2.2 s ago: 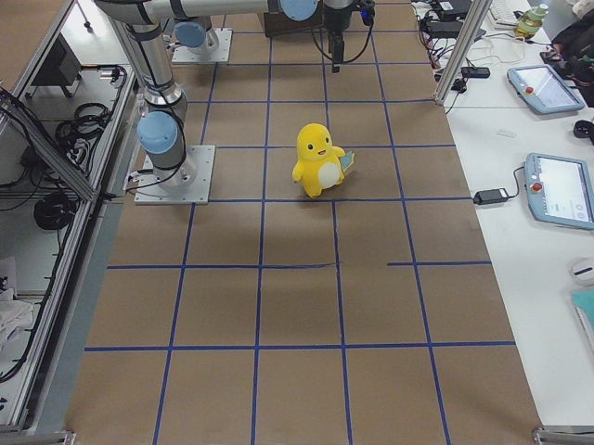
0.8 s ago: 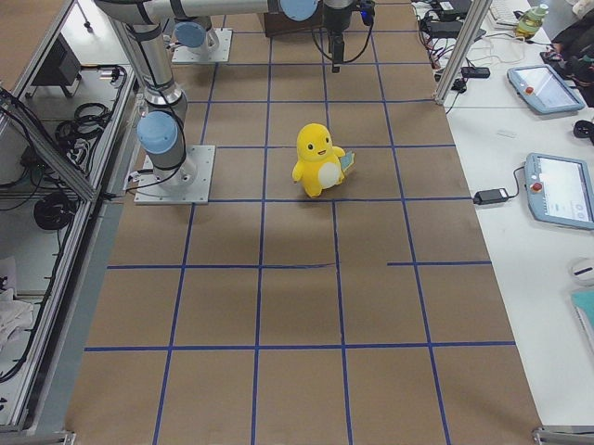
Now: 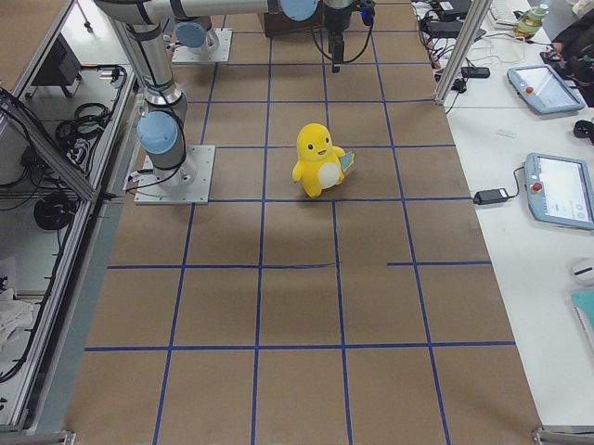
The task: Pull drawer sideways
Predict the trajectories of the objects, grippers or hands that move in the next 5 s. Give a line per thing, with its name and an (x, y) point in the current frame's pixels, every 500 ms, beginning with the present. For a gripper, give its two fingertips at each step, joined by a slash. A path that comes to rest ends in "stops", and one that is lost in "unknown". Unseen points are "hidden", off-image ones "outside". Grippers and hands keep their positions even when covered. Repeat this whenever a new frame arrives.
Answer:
robot's left gripper: outside outside outside outside outside outside/(315, 10) outside/(315, 9) outside/(313, 10) outside/(312, 9) stops

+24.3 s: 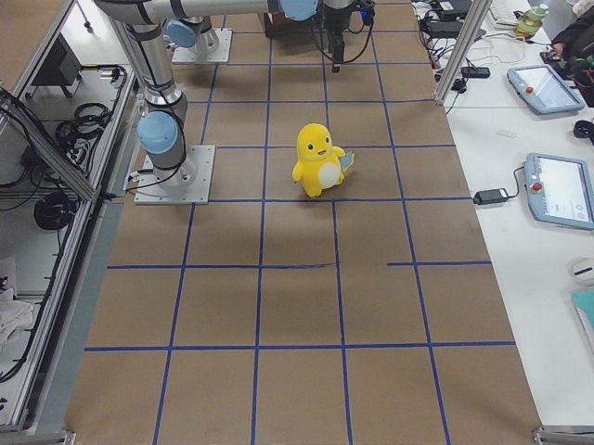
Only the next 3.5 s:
robot's left gripper: (312, 7)/(312, 11) (312, 7)/(313, 12) outside/(318, 14) outside/(329, 3) outside outside outside outside

